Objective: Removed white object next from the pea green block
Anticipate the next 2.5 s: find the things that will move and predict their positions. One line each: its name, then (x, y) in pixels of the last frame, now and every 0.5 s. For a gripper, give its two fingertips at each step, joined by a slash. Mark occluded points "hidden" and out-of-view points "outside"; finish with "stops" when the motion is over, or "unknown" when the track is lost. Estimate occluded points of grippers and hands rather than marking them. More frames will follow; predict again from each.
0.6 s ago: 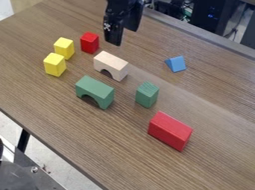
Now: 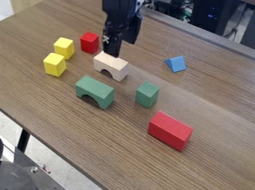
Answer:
white wooden arch block: (111, 66) (111, 66) (111, 66) (110, 68) (120, 62) (147, 47)
black robot gripper: (112, 55)/(129, 42) (107, 68)/(124, 53) (104, 73)/(120, 56) (106, 77)/(119, 61) (117, 73)/(128, 58) (144, 57)/(155, 43)

